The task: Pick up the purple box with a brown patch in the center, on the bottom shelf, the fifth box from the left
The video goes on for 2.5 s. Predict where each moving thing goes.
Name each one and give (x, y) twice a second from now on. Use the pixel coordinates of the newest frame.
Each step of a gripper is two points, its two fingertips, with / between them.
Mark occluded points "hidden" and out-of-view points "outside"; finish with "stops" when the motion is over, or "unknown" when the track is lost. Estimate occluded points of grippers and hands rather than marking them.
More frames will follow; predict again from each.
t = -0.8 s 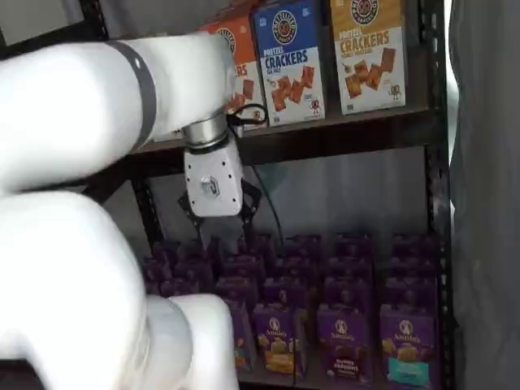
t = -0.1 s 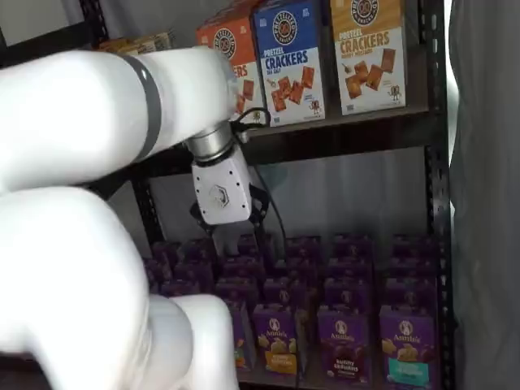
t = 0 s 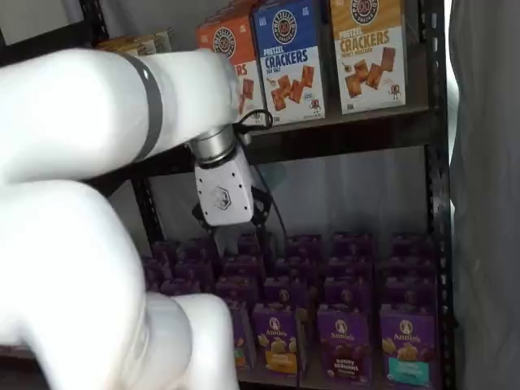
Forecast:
gripper: (224, 248)/(262, 244) (241, 264)/(278, 261) (254, 284)/(290, 282) (267, 300)/(301, 300) (282, 308)/(315, 306) (296, 305)/(328, 304)

